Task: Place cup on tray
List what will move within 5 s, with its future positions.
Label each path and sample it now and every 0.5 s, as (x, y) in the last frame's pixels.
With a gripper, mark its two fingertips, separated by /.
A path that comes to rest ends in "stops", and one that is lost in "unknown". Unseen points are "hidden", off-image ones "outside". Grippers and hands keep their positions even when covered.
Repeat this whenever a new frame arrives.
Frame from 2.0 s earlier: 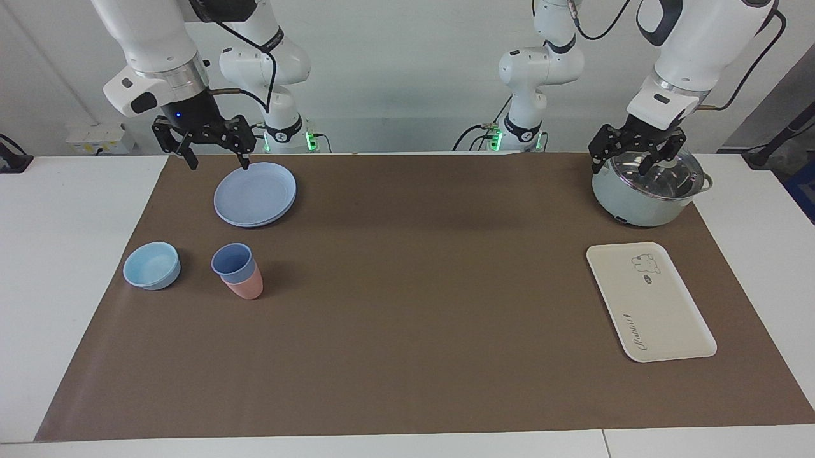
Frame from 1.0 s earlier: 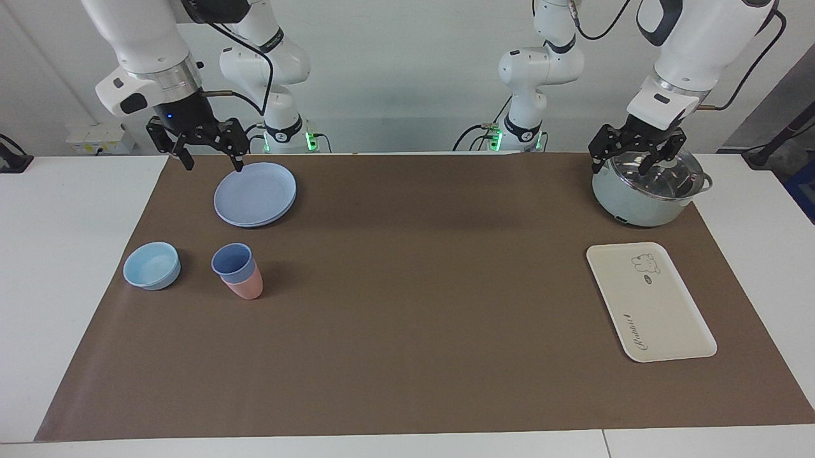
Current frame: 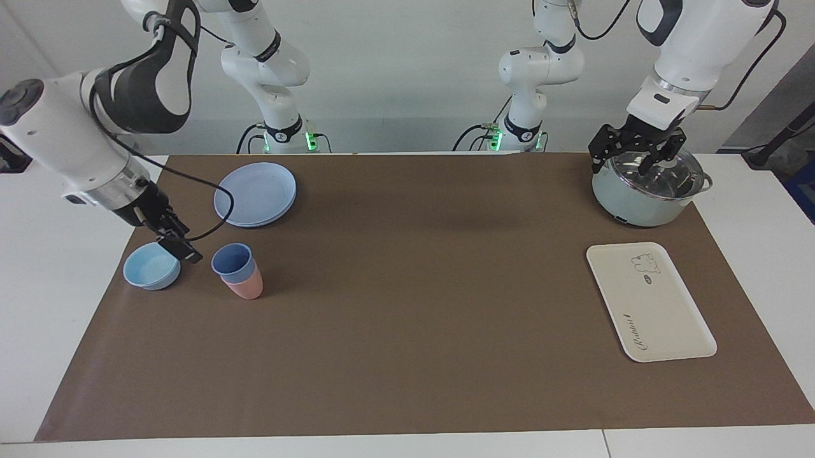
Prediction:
blue cup: (237, 267) (237, 267) (237, 267) (237, 267) (238, 267) (243, 266) (262, 261) (293, 250) (346, 234) (381, 215) (382, 215)
pink cup: (242, 277) (242, 277) (242, 277) (242, 277) (243, 277) (247, 276) (263, 271) (292, 261) (341, 246) (373, 228) (374, 228)
robot's left gripper: (597, 170)/(641, 171) (597, 170)/(641, 171) (597, 170)/(641, 171) (598, 169)/(641, 171) (605, 173)/(648, 173) (600, 176)/(643, 176) (598, 177)/(641, 178) (582, 181)/(623, 180) (489, 192)/(518, 188) (424, 193)/(446, 193) (397, 208)/(419, 209)
robot's right gripper: (185, 234)/(197, 259) (193, 261)/(191, 292) (202, 276)/(197, 309) (222, 277)/(220, 308) (237, 275)/(235, 305) (251, 272)/(247, 302) (266, 272)/(264, 295) (288, 263)/(289, 287) (346, 248)/(346, 274) (376, 229)/(377, 255) (375, 229)/(376, 256)

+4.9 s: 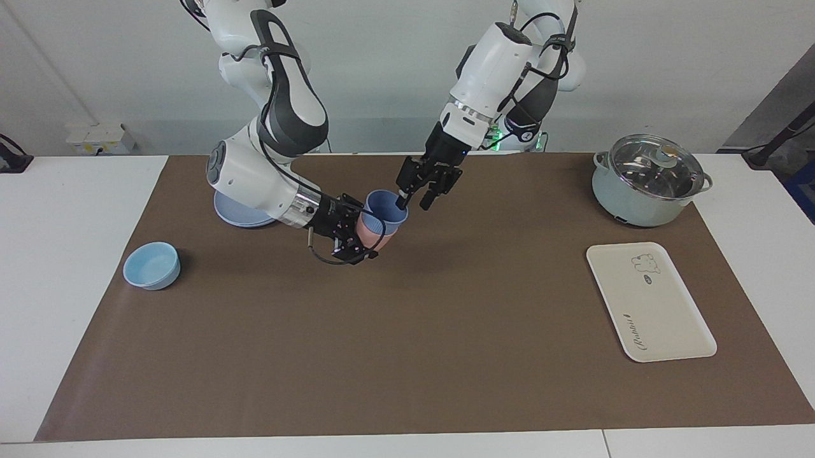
blue cup: (382, 215) (382, 216) (391, 212) (446, 216) (579, 248) (657, 261) (642, 270) stops
pink cup: (374, 228) (373, 229) (369, 231) (350, 240) (299, 254) (259, 263) (250, 273) (248, 279) stops
robot's left gripper: (399, 207)/(421, 208) (392, 220)/(404, 220) (399, 213)/(401, 213) (464, 214)/(466, 213) (597, 245)/(599, 244) (678, 260)/(680, 260) (656, 270)/(667, 268) (642, 232)/(676, 232) (568, 210)/(608, 214) (585, 166)/(628, 170) (601, 163)/(643, 165)
robot's right gripper: (375, 229)/(376, 255) (375, 230)/(376, 256) (372, 232)/(372, 259) (353, 241)/(350, 268) (310, 254)/(302, 281) (278, 261)/(269, 287) (268, 270)/(260, 295) (267, 276)/(259, 301) (268, 276)/(260, 300) (258, 275)/(248, 305) (231, 279)/(224, 306)

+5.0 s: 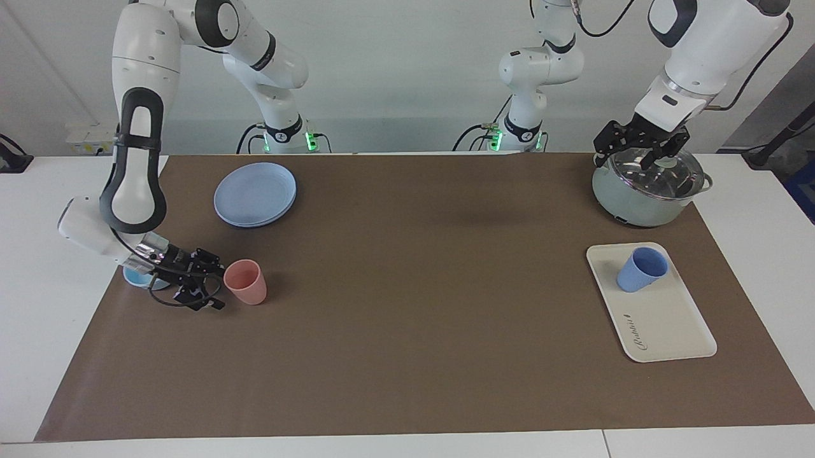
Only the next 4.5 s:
robot's right gripper: (231, 279)/(224, 306) (197, 267)/(204, 291) (183, 245)/(213, 255) (216, 217)/(256, 219) (243, 208)/(284, 209) (215, 189)/(260, 191) (202, 181)/(248, 184) (187, 169)/(234, 173) (180, 163)/(227, 167) (174, 160)/(221, 163)

